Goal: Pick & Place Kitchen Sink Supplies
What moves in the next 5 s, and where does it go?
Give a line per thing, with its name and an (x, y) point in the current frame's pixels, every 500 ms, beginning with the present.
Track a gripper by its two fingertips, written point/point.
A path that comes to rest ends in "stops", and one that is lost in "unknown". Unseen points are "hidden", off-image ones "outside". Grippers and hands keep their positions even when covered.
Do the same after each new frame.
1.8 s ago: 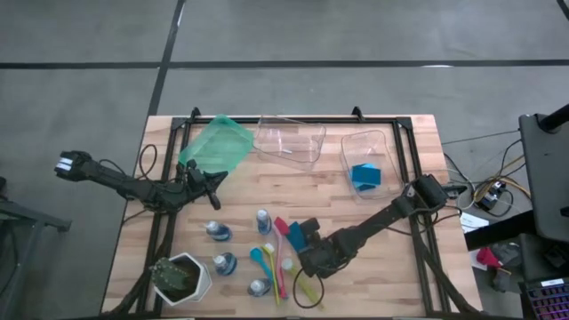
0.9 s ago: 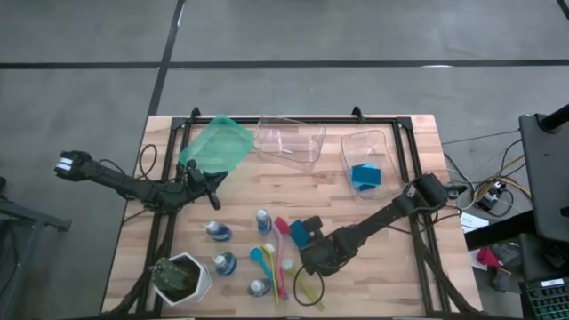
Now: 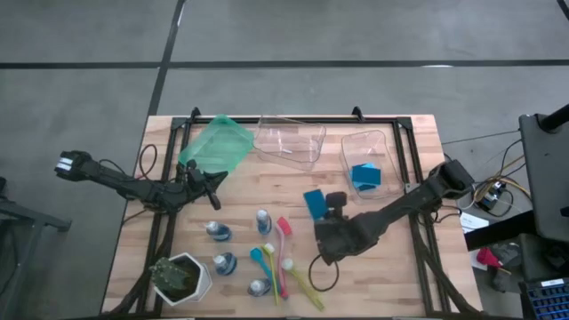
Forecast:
blue sponge: (316, 204) (335, 183) (357, 161) (370, 163) (370, 169) (370, 169) (369, 172) (369, 175) stops
robot's right gripper: (324, 214)/(324, 214) (341, 193)/(341, 193) (359, 171)/(359, 171) (376, 172)/(376, 172) (372, 178)/(372, 178) (372, 176)/(372, 176) (372, 177)/(372, 176) (371, 178)/(373, 175) (367, 177)/(369, 172) (345, 195)/(346, 191) (326, 243)/(326, 240)

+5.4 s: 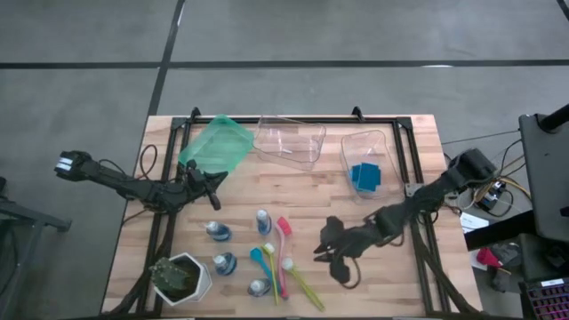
lime green round-headed brush: (302, 284) (304, 282) (305, 280) (306, 278) (309, 277) (310, 261) (308, 222) (305, 184) (300, 150) (297, 126) (298, 128)
robot's right gripper: (314, 260)/(314, 254) (304, 282)/(304, 272) (300, 286)/(301, 276) (302, 281)/(303, 272) (306, 275)/(306, 272) (310, 257)/(310, 254) (304, 210)/(305, 207) (301, 174)/(302, 171) (295, 147)/(296, 144) (288, 122)/(289, 119) (287, 131)/(288, 128)

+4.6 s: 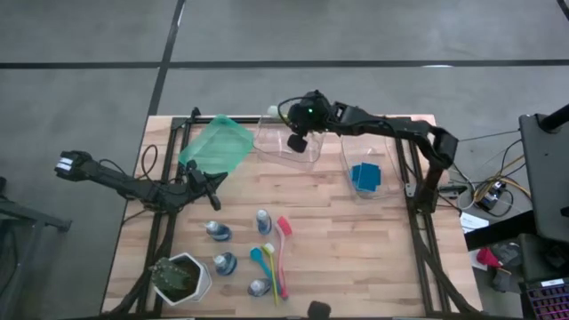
lime green round-headed brush: (297, 122) (298, 130) (296, 137) (293, 147) (290, 156) stops
robot's right gripper: (287, 124)/(288, 121) (287, 133)/(288, 130) (289, 144)/(290, 141) (288, 146)/(289, 143) (289, 142)/(291, 136) (289, 139)/(291, 134) (297, 182)/(299, 177) (302, 224)/(304, 219) (292, 236)/(294, 231) (290, 232)/(292, 228) (287, 230)/(290, 225)

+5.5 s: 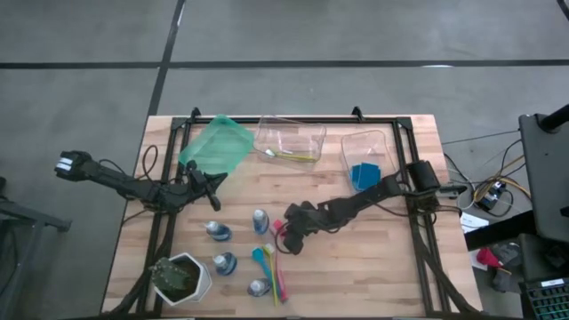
pink dish brush: (278, 259) (278, 259) (278, 259) (278, 259) (278, 259) (278, 259) (279, 259) (289, 257) (300, 254) (304, 253) (305, 252)
robot's right gripper: (283, 233)/(285, 229) (286, 230)/(286, 230) (288, 243)/(288, 243) (279, 261)/(280, 252) (277, 251)/(281, 243) (277, 256)/(276, 247) (272, 256)/(272, 256) (282, 253)/(282, 253) (293, 245)/(293, 245) (305, 253)/(304, 250) (309, 254)/(302, 246)

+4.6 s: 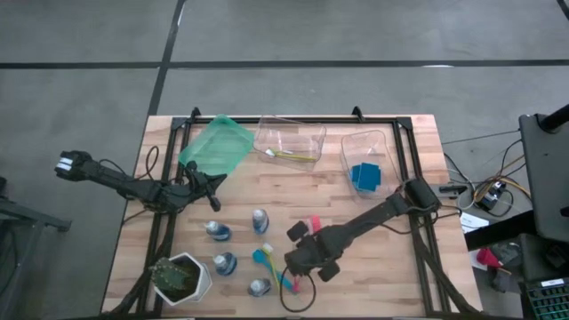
pink dish brush: (305, 252) (305, 252) (303, 251) (303, 239) (305, 202) (301, 144) (297, 117) (293, 128) (293, 136) (293, 140) (293, 141)
blue dish brush: (274, 271) (274, 271) (270, 268) (260, 258) stops
robot's right gripper: (307, 254)/(304, 250) (310, 254)/(303, 246) (307, 248)/(306, 247) (316, 241)/(315, 240) (312, 205)/(312, 204) (303, 148)/(304, 147) (297, 118)/(298, 118) (296, 130)/(297, 130) (297, 139)/(297, 138) (297, 142)/(299, 141) (297, 142)/(303, 135)

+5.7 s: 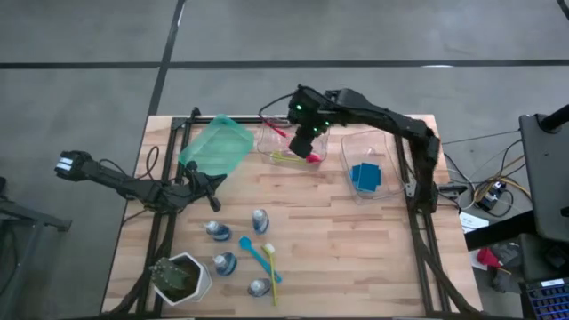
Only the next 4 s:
robot's right gripper: (299, 136)/(300, 134) (313, 161)/(313, 161) (341, 174)/(341, 174) (356, 178)/(356, 178) (363, 181)/(363, 181) (364, 184)/(364, 184) (359, 187)/(359, 187) stops

